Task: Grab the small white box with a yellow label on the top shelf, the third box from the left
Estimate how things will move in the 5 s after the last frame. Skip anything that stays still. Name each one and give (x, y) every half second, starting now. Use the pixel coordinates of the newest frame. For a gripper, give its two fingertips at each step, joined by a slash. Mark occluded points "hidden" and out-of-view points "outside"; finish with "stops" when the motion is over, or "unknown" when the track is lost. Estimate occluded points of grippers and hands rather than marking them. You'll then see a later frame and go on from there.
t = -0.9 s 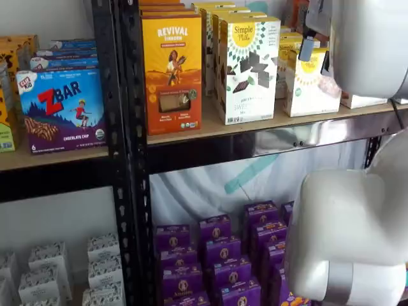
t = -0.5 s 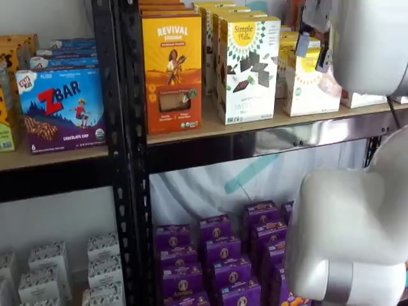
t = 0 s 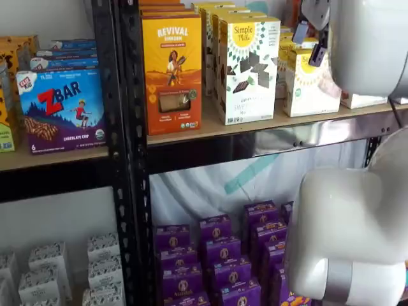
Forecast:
small white box with yellow label: (313, 82) (313, 82) (313, 82) (313, 82) (313, 82) (313, 82) (313, 82) (314, 82) (315, 83) (317, 82) (322, 82)
robot gripper: (297, 43)/(314, 65) (297, 45)/(315, 66) (297, 48)/(315, 67) (297, 51)/(315, 68) (298, 54)/(316, 72) (299, 57)/(316, 75) (300, 59)/(314, 77) (303, 64)/(312, 77) (304, 67)/(310, 76) (307, 66)/(312, 75) (312, 64)/(318, 73)

